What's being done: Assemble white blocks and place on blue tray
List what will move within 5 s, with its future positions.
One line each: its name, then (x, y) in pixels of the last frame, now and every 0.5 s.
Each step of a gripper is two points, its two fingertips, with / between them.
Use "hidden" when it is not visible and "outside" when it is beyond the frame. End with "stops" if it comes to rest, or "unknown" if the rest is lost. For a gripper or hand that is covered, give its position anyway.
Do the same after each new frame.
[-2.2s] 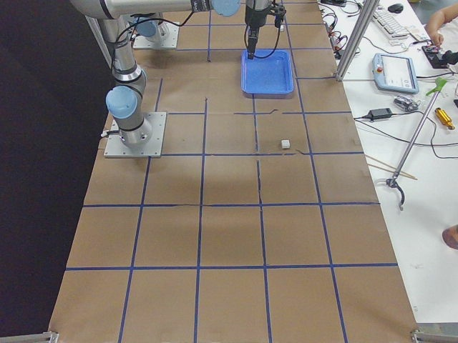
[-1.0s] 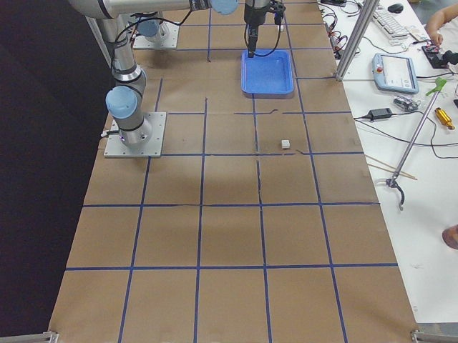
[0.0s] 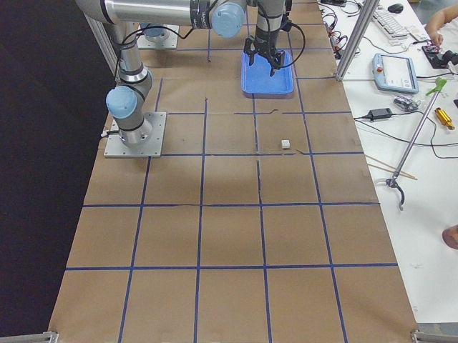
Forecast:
white block: hidden hidden (281, 29) (281, 29) (281, 29) (282, 25) (281, 25) (274, 35) (270, 47) (266, 58) hidden
robot's left gripper: (284, 6)/(286, 16) (287, 14)/(288, 22) (282, 20)/(283, 28) (279, 24)/(279, 31) (280, 26)/(280, 30) (282, 24)/(281, 27) (284, 23)/(281, 26) (275, 35)/(270, 37) (270, 49)/(264, 50) (267, 59)/(261, 60) (269, 65)/(263, 66)
robot's right gripper: (252, 65)/(271, 75) (259, 102)/(282, 104) (271, 124)/(294, 122) (281, 134)/(302, 133) (281, 140)/(300, 139) (281, 145)/(299, 144) (280, 146)/(298, 145) (279, 145)/(296, 145) (282, 145)/(292, 145) (286, 144)/(293, 144) (288, 132)/(296, 132)

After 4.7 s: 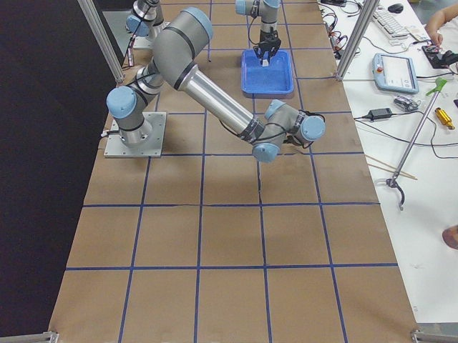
white block: hidden hidden hidden hidden hidden hidden (277, 77) (271, 76) (265, 74) stops
robot's left gripper: (267, 63)/(262, 63) (270, 65)/(264, 66) (267, 68)/(261, 69) (268, 67)/(259, 69) (274, 59)/(259, 63) (274, 31)/(259, 37) (268, 3)/(257, 13) outside outside outside outside
robot's right gripper: (287, 141)/(295, 141) (286, 123)/(294, 123) (280, 110)/(288, 110) (278, 108)/(286, 109) (277, 103)/(284, 103) (276, 91)/(283, 91) (272, 78)/(279, 79) (266, 75)/(273, 76) (261, 75)/(267, 75) stops

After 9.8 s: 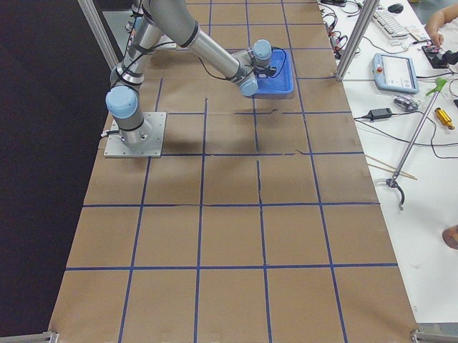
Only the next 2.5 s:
robot's right gripper: (258, 76)/(266, 76) (254, 72)/(270, 73) (255, 73)/(271, 75) (256, 74)/(273, 77) (260, 74)/(277, 81) (258, 63)/(268, 75)

